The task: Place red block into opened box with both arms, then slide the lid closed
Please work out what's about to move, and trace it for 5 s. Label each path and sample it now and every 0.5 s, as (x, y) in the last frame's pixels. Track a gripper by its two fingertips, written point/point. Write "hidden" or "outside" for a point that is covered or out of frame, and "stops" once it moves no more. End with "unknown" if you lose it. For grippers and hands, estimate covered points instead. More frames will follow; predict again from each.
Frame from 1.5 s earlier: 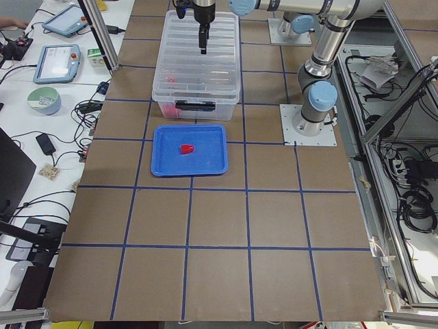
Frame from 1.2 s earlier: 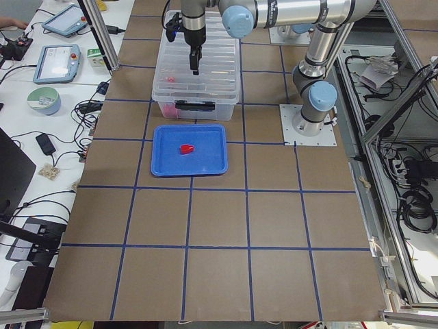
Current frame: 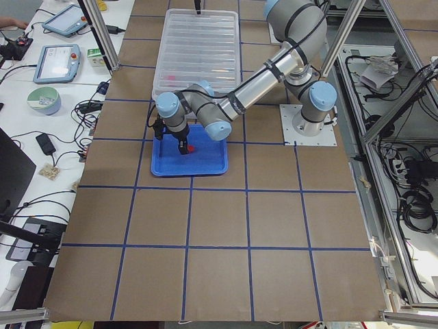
red block: (187, 149) (187, 149) (187, 149) (184, 145) (179, 139) (181, 100) (193, 88) (201, 81) hidden hidden hidden
clear plastic lid: (198, 50) (199, 41) (200, 32) (201, 28) stops
robot's left gripper: (187, 154)/(187, 137) (188, 157)/(187, 141) (191, 156)/(190, 142) (189, 153)/(189, 147) (178, 142)/(179, 135) (181, 91)/(182, 85) (199, 78)/(200, 73) (204, 91)/(205, 86) (208, 100)/(208, 95) (211, 104)/(211, 99) (204, 102)/(204, 89)
robot's right gripper: (199, 15)/(199, 4) (199, 9)/outside (199, 0)/outside outside outside outside outside outside outside outside outside

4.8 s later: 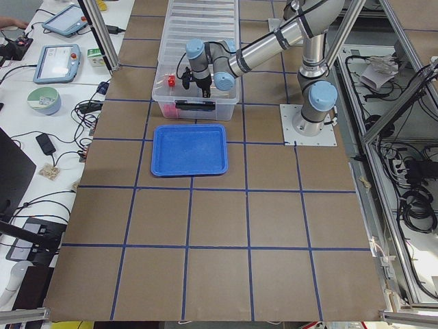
clear plastic lid: (201, 28) (201, 28) (201, 28) (200, 29) (200, 33) (199, 42) (198, 50) stops
robot's left gripper: (208, 105)/(208, 94) (198, 87)/(198, 74) (201, 59)/(202, 46) (204, 47)/(207, 34) stops
robot's right gripper: outside outside outside outside outside (208, 8)/(207, 0) (208, 13)/(207, 5) (205, 1)/outside outside outside outside

